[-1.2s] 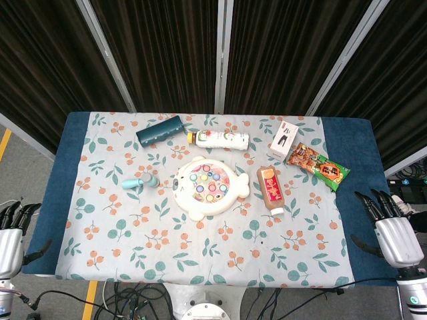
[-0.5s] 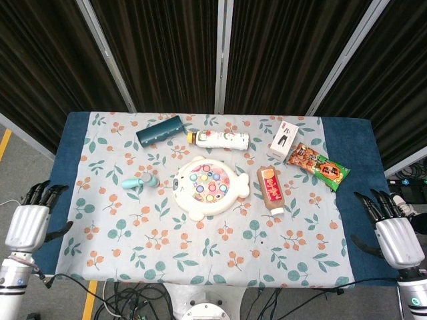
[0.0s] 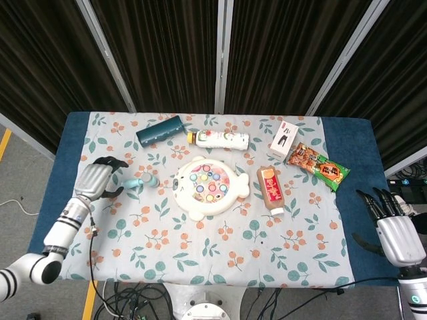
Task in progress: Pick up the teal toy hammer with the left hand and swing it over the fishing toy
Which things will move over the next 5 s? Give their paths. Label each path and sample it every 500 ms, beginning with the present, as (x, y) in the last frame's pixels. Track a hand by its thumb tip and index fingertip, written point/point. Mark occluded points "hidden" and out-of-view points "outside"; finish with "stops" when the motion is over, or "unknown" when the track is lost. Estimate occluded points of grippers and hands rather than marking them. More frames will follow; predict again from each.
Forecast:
teal toy hammer: (141, 181) (141, 181) (141, 181) (141, 181) (141, 181) (145, 178) (165, 178) (184, 181) (190, 182) stops
left robot hand: (123, 188)/(128, 166) (139, 187)/(143, 170) (144, 186)/(145, 171) (145, 186)/(145, 171) (145, 185)/(144, 173) (148, 182)/(146, 174) (166, 181)/(164, 174) (184, 184)/(183, 176) (191, 185)/(190, 178) stops
right robot hand: (352, 233)/(356, 190) (353, 231)/(357, 189) (355, 231)/(359, 189) (356, 231)/(360, 189) (356, 232)/(360, 189) (356, 233)/(361, 190) (359, 235)/(365, 192) (361, 236)/(368, 193) stops

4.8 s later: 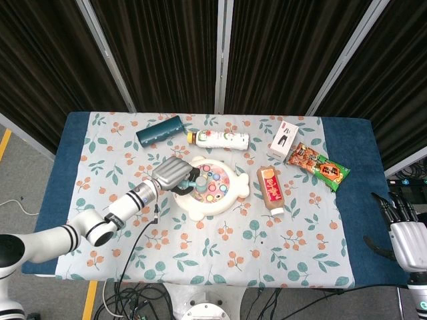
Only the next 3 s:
teal toy hammer: (192, 184) (189, 183) (187, 179) (155, 171) (145, 178) (143, 181) (143, 181)
left robot hand: (193, 187)/(191, 180) (191, 186)/(189, 179) (188, 183)/(186, 175) (157, 175)/(154, 167) (148, 182)/(146, 173) (145, 187)/(150, 168) (140, 185)/(146, 154)

